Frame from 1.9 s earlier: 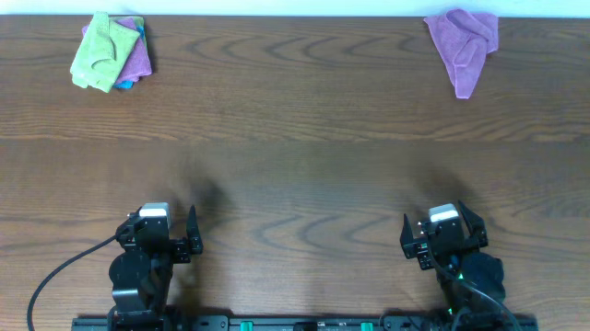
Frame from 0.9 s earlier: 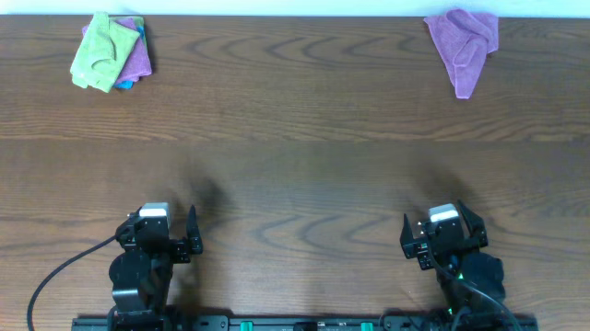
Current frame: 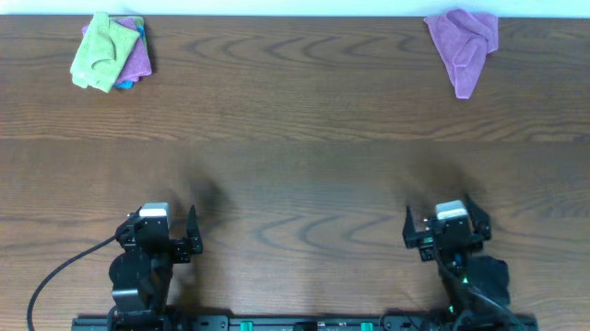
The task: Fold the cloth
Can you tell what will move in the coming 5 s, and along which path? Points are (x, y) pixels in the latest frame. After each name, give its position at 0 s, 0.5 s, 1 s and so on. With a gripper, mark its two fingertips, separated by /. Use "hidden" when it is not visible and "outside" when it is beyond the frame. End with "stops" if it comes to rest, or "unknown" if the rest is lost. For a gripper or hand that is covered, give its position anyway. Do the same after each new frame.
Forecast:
purple cloth: (463, 46) (463, 46) (463, 46) (463, 46) (463, 46) (463, 46) (463, 47) (460, 46) (456, 43) (452, 40) (381, 63)
robot's right gripper: (408, 209)/(459, 196) (444, 176)/(474, 189) (432, 124)/(468, 145) (464, 66)/(501, 85) (453, 48)/(482, 64) (447, 66)/(462, 76) (447, 71)/(465, 84) (456, 83)/(471, 93) (469, 96)/(469, 96) (442, 35)/(442, 35) (353, 22)/(353, 22)

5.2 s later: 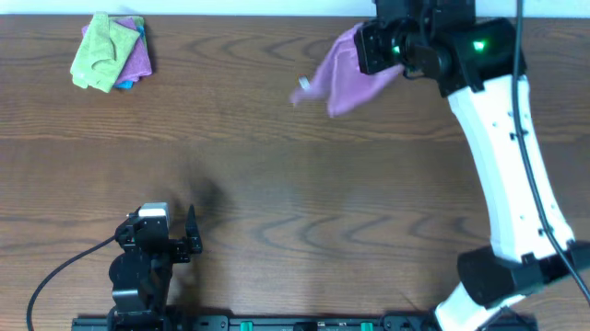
purple cloth: (352, 72) (333, 158) (332, 166) (332, 166) (331, 156) (330, 136) (380, 55) (292, 158) (277, 168) stops
robot's right gripper: (354, 39)/(354, 39) (312, 96)/(355, 72) (319, 160)/(350, 139) (359, 155)/(387, 145) (362, 151)/(373, 148) (361, 121)/(361, 121) (373, 28)/(373, 28) (255, 133)/(291, 92) (340, 147)/(340, 147) (337, 167)/(337, 167) (346, 160)/(346, 160)

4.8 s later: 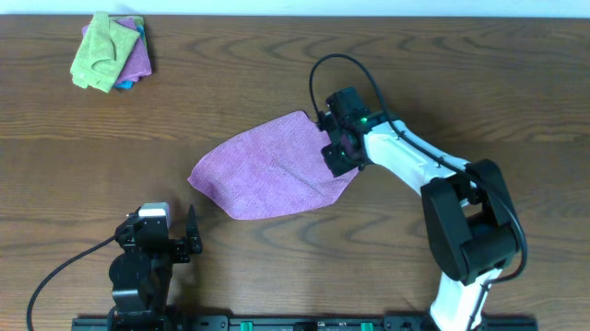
purple cloth: (277, 168) (283, 166) (310, 160) (326, 156) (326, 156) (326, 156) (327, 149) (328, 132) (330, 115) (330, 108) (330, 108)
robot's right gripper: (337, 163)/(337, 163) (353, 157)/(353, 157) (397, 158)/(397, 158) (398, 157)/(421, 160) (401, 161)/(418, 164) (399, 161)/(416, 164) (406, 156)/(406, 156) (437, 35)/(437, 35) (257, 124)/(296, 93) (346, 113)/(355, 110) (347, 110)/(347, 110)

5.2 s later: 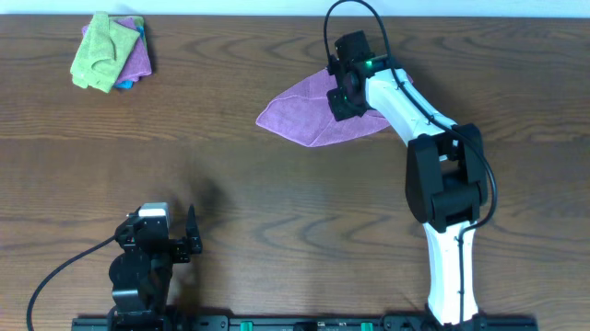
purple cloth: (330, 108) (332, 107) (333, 107) (334, 107) (334, 107) (334, 107) (333, 108) (332, 111) (332, 117) (336, 125) (336, 125)
robot's right gripper: (345, 109)/(345, 109) (358, 144)/(358, 144) (354, 102)/(354, 102) (352, 97)/(352, 97) (352, 110)/(352, 110) (350, 121)/(359, 118) (357, 126)/(357, 126) (358, 147)/(358, 147) (360, 164)/(368, 162) (341, 141)/(363, 137) (333, 121)/(356, 115)

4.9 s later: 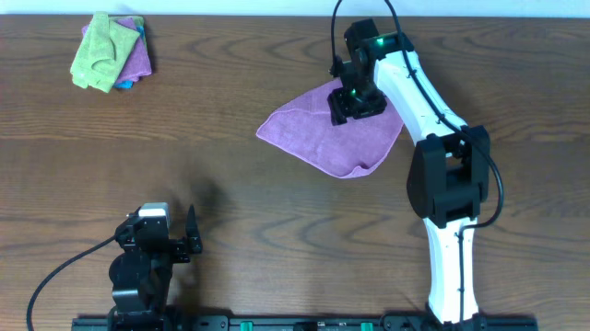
purple cloth: (336, 125) (336, 125) (336, 125) (337, 124) (337, 123) (327, 121) (324, 113) (325, 109) stops
robot's left gripper: (143, 209)/(190, 208) (143, 209)/(190, 208) (143, 209)/(190, 208) (143, 209)/(190, 208) (143, 209)/(190, 208) (143, 209)/(190, 208) (143, 209)/(190, 208) (143, 209)/(190, 208) (143, 209)/(190, 208) (143, 209)/(190, 208) (167, 201)/(212, 209)
robot's right gripper: (334, 124)/(357, 118) (329, 89)/(352, 87) (344, 94)/(366, 97) (352, 98)/(368, 101) (355, 93)/(355, 93) (266, 69)/(285, 73) (321, 73)/(321, 74) (338, 82)/(338, 82) (339, 96)/(339, 96) (340, 114)/(340, 114) (357, 119)/(357, 119)

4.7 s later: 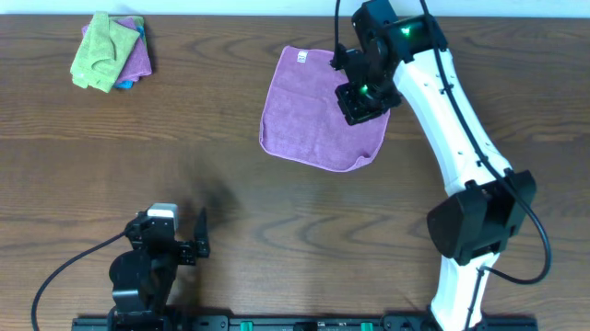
robot's left gripper: (155, 207)/(201, 209) (172, 195)/(217, 207) (181, 175)/(225, 194) (201, 139)/(238, 152) (246, 109)/(280, 130) (249, 105)/(283, 125) (245, 111)/(279, 130) (253, 114)/(284, 128) (243, 132)/(268, 141) (249, 138)/(268, 144) (258, 151)/(259, 151)
robot's right gripper: (347, 120)/(347, 120) (357, 117)/(357, 117) (353, 109)/(353, 109) (372, 97)/(372, 97) (403, 105)/(403, 105) (424, 122)/(424, 122) (373, 146)/(399, 141) (359, 139)/(383, 137) (358, 141)/(382, 138) (359, 139)/(381, 137) (366, 138)/(385, 137)

